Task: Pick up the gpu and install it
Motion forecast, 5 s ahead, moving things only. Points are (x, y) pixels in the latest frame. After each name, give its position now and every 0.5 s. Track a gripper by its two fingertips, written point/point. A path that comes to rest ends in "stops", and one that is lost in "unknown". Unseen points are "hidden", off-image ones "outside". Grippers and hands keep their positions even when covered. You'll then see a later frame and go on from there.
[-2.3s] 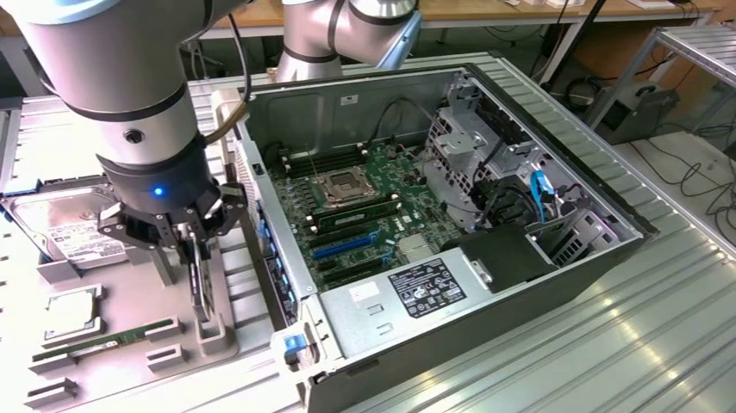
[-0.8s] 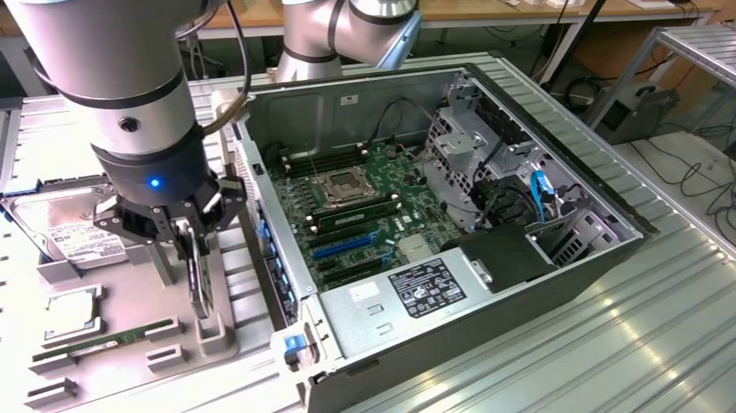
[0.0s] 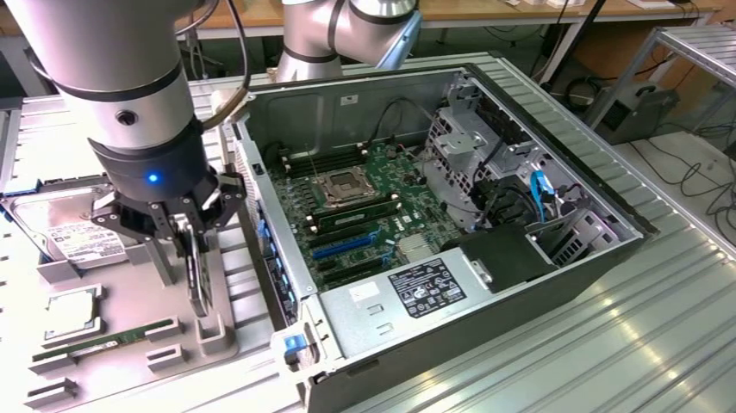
graphics card: (198, 267) (197, 266) (197, 265) (196, 263) (195, 262) (195, 259) (194, 257) (193, 255) (193, 254) stops
gripper: (202, 247)/(186, 250) (202, 245)/(186, 249) (201, 244)/(185, 247) (201, 242)/(185, 245) (200, 240)/(184, 244) (200, 239)/(183, 242) (199, 234)/(182, 238) (198, 231)/(181, 235) stops

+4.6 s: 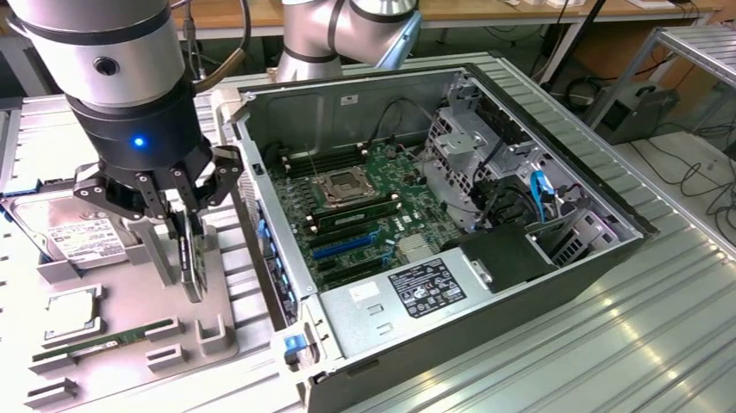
graphics card: (192, 251) (191, 249) (191, 248) (190, 246) (190, 244) (189, 243) (189, 242) (188, 239) stops
gripper: (197, 228)/(179, 231) (196, 226)/(179, 230) (195, 225)/(178, 228) (195, 223)/(177, 226) (194, 221)/(177, 225) (194, 220)/(176, 223) (193, 218)/(176, 221) (193, 216)/(175, 220) stops

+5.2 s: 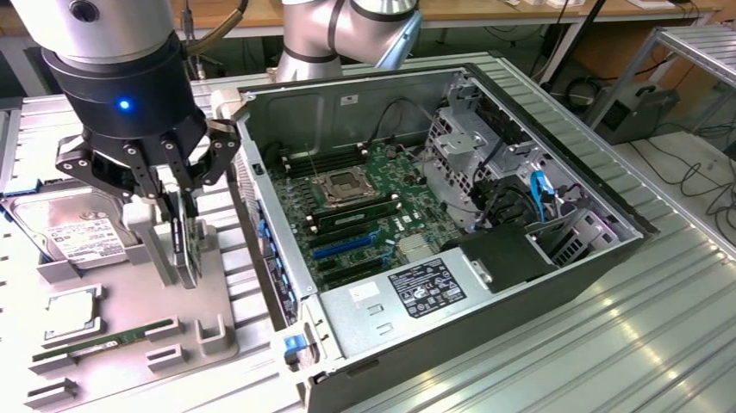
graphics card: (186, 234) (185, 232) (185, 230) (184, 228) (183, 226) (182, 224) (181, 222) (180, 220) (180, 218) stops
gripper: (191, 210)/(173, 214) (190, 208)/(172, 211) (190, 206)/(171, 210) (189, 205)/(171, 208) (188, 202)/(170, 205) (188, 200)/(169, 204) (187, 198)/(168, 201) (187, 196)/(167, 199) (186, 194)/(166, 197) stops

